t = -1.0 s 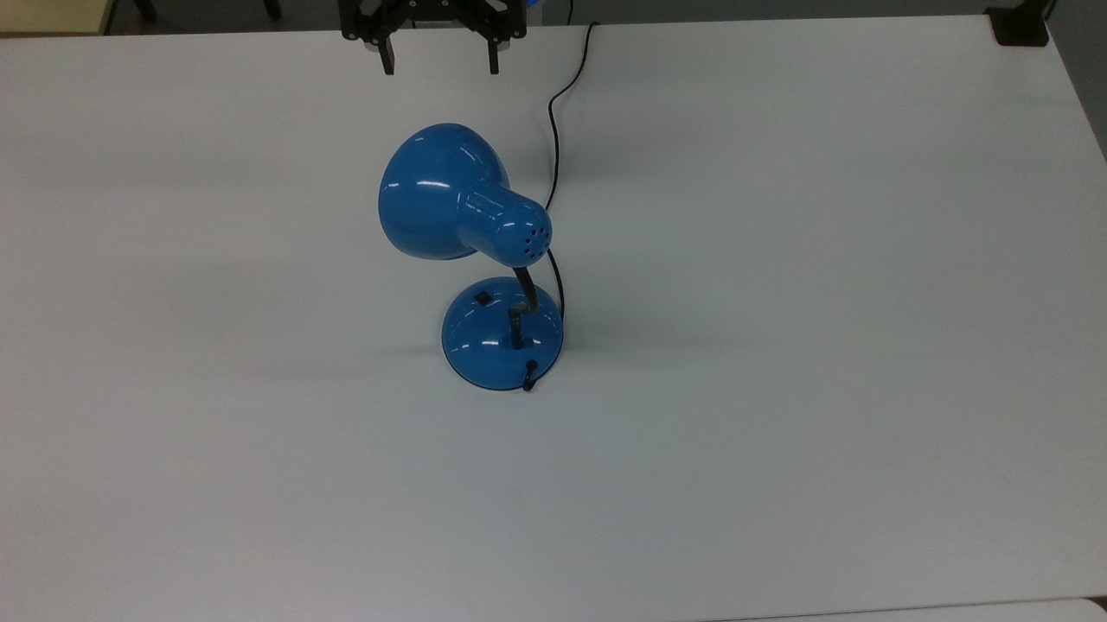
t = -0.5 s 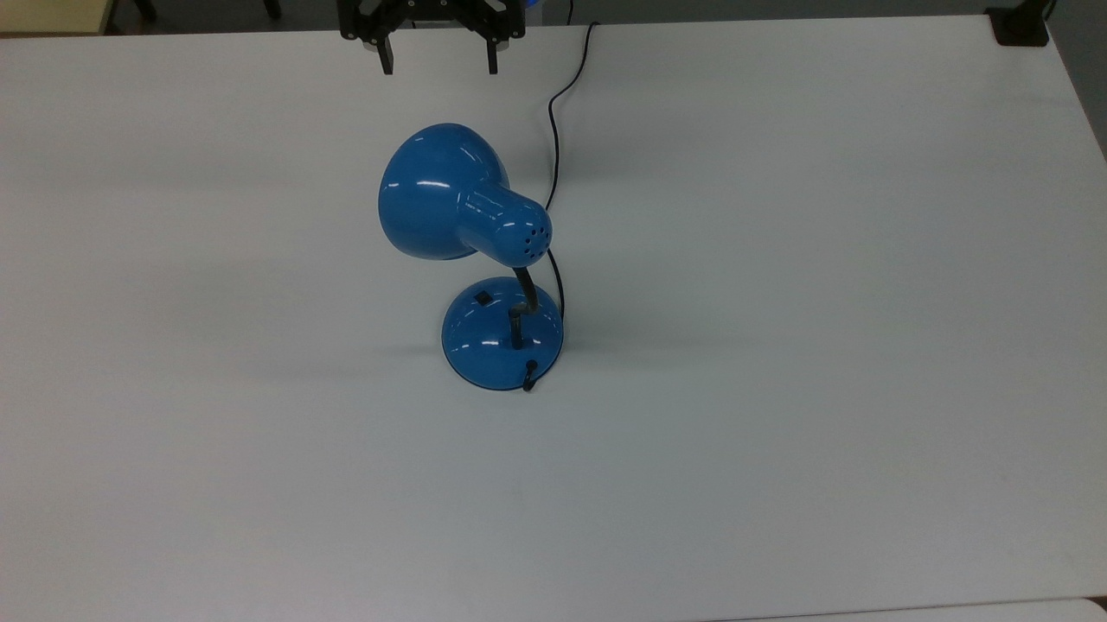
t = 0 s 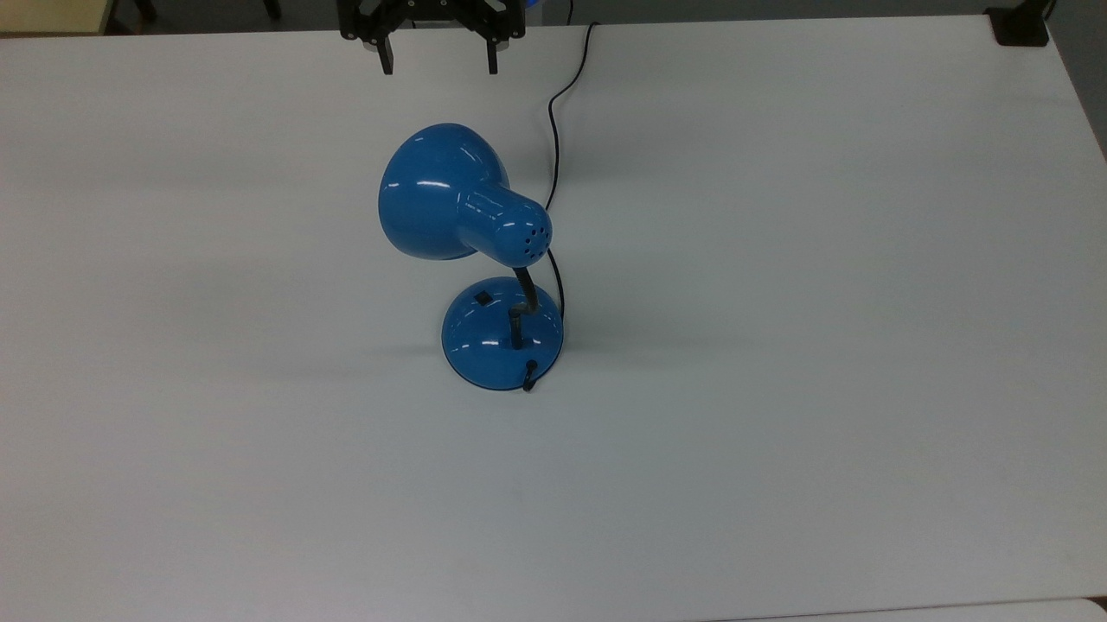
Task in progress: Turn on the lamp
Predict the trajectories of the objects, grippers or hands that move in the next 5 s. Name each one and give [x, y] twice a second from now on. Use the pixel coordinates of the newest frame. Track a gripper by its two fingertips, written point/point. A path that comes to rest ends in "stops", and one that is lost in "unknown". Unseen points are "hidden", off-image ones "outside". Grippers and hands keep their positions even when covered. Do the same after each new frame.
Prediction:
gripper: [395, 69]/[488, 68] [390, 76]/[483, 65] [385, 106]/[464, 96] [438, 185]/[446, 185] [457, 259]/[458, 259] [470, 288]/[470, 289] [484, 296]/[484, 297] [486, 307]/[487, 307] stops

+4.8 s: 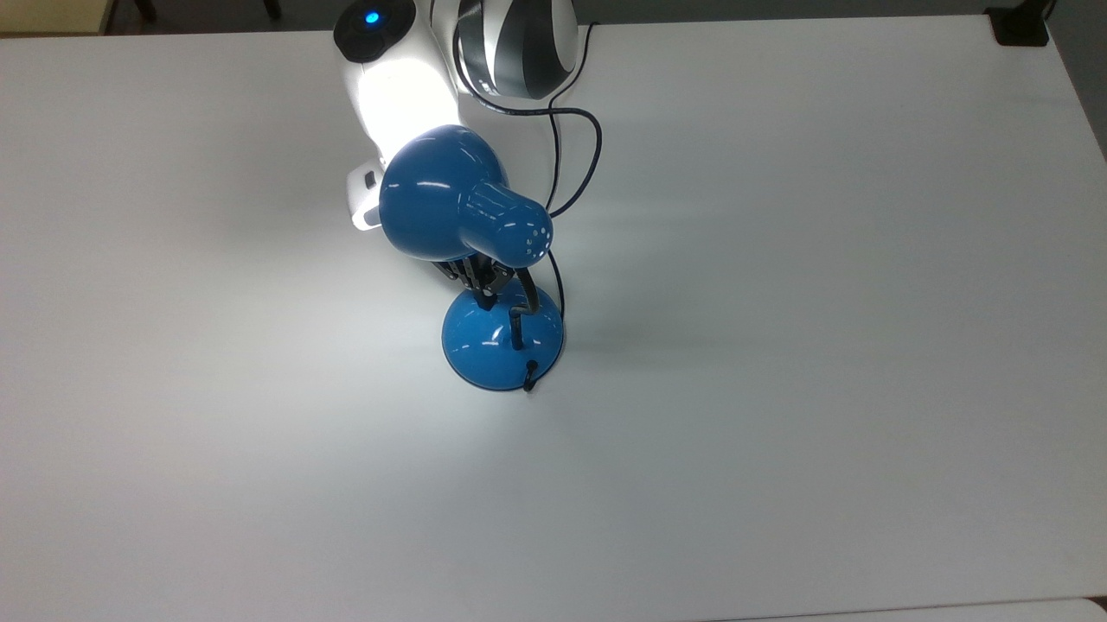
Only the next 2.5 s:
gripper: [494, 311]/[495, 311] [494, 311]/[494, 311] [499, 239]/[500, 239] [464, 86]/[483, 88] [380, 24]/[472, 25] [350, 43]/[446, 49]

